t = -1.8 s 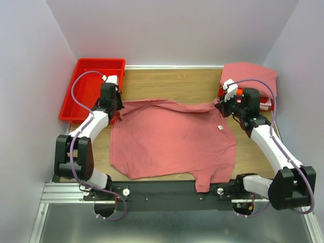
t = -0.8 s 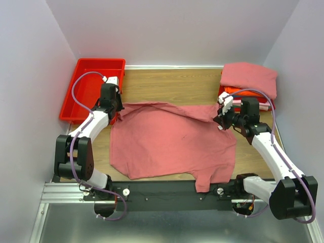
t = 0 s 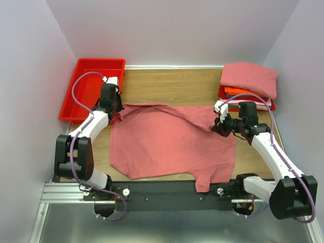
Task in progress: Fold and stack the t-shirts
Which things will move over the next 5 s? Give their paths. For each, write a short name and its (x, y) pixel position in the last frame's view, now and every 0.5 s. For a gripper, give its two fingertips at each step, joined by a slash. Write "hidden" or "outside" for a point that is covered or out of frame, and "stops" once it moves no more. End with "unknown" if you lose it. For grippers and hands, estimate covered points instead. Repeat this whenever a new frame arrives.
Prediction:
salmon pink t-shirt: (173, 141) (173, 142) (173, 142) (173, 142) (173, 142) (173, 142) (173, 142) (173, 142) (176, 141) (183, 139) (190, 137)
robot's left gripper: (119, 104)/(119, 104) (119, 104)/(119, 104) (119, 103)/(119, 103) (98, 98)/(114, 94) (98, 106)/(114, 103) (98, 106)/(114, 103) (99, 106)/(115, 104) (99, 106)/(115, 104) (99, 106)/(115, 104) (100, 106)/(116, 104) (105, 105)/(121, 104)
robot's right gripper: (211, 129)/(213, 127) (209, 126)/(213, 120) (208, 127)/(213, 121) (208, 128)/(213, 122) (224, 126)/(232, 125) (220, 118)/(230, 119) (219, 113)/(227, 114) (222, 115)/(222, 115) (224, 111)/(224, 111) (231, 107)/(231, 107) (242, 106)/(242, 106)

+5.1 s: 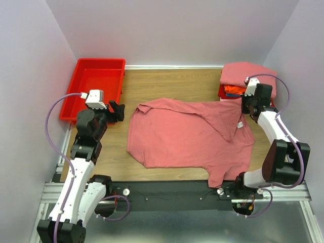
robot's left gripper: (110, 104)/(124, 104) (139, 112)/(148, 113) (135, 105)/(143, 107) (135, 104)/(141, 105) (139, 107)/(139, 107) (140, 94)/(140, 94) (139, 87)/(139, 87) (140, 85)/(140, 85) (139, 91)/(139, 91) (138, 92)/(138, 92) (138, 101)/(138, 101)

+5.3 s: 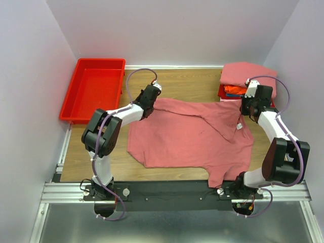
robot's left gripper: (137, 102)/(137, 102) (134, 106)/(139, 109) (123, 95)/(132, 96) (125, 102)/(134, 103) (127, 102)/(134, 104) (127, 103)/(134, 105) (128, 104)/(134, 105) (129, 105)/(134, 108) (136, 108)/(140, 110) (134, 109)/(138, 111) (138, 110)/(138, 110)
robot's right gripper: (241, 109)/(241, 109) (241, 109)/(241, 109) (239, 109)/(241, 109) (235, 111)/(246, 108) (198, 121)/(201, 112) (196, 118)/(199, 113) (199, 115)/(199, 115) (199, 114)/(199, 114) stops

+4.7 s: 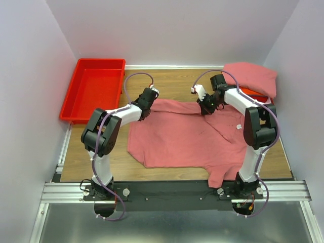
robot's left gripper: (135, 108)/(139, 111) (137, 110)/(137, 110) (134, 110)/(134, 110) (130, 111)/(134, 114) (119, 95)/(130, 97) (114, 103)/(127, 105) stops
robot's right gripper: (202, 114)/(202, 114) (202, 114)/(202, 114) (202, 115)/(202, 115) (200, 119)/(203, 114) (228, 115)/(233, 112) (218, 120)/(221, 119) (215, 119)/(219, 118) stops

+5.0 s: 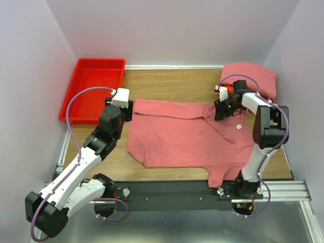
robot's right gripper: (215, 120)/(219, 117) (216, 119)/(216, 119) (214, 118)/(214, 118) (204, 136)/(205, 133) (224, 119)/(228, 117) (241, 113)/(246, 113) (241, 110)/(246, 111) (244, 109)/(244, 109) (247, 104)/(247, 104) (248, 104)/(248, 104) (247, 105)/(254, 105)

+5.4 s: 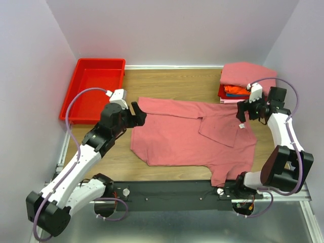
robot's left gripper: (132, 115)/(145, 114) (141, 156)/(150, 153) (143, 157)/(148, 155) (145, 155)/(146, 154) (147, 151)/(147, 151) (148, 146)/(148, 146) stops
robot's right gripper: (237, 116)/(251, 110) (226, 127)/(237, 120) (225, 128)/(236, 121) (221, 140)/(228, 128) (223, 160)/(220, 147) (228, 168)/(222, 158) (227, 169)/(222, 164) (224, 174)/(219, 169) (216, 175)/(210, 171) (212, 178)/(209, 176) (213, 178)/(211, 176)

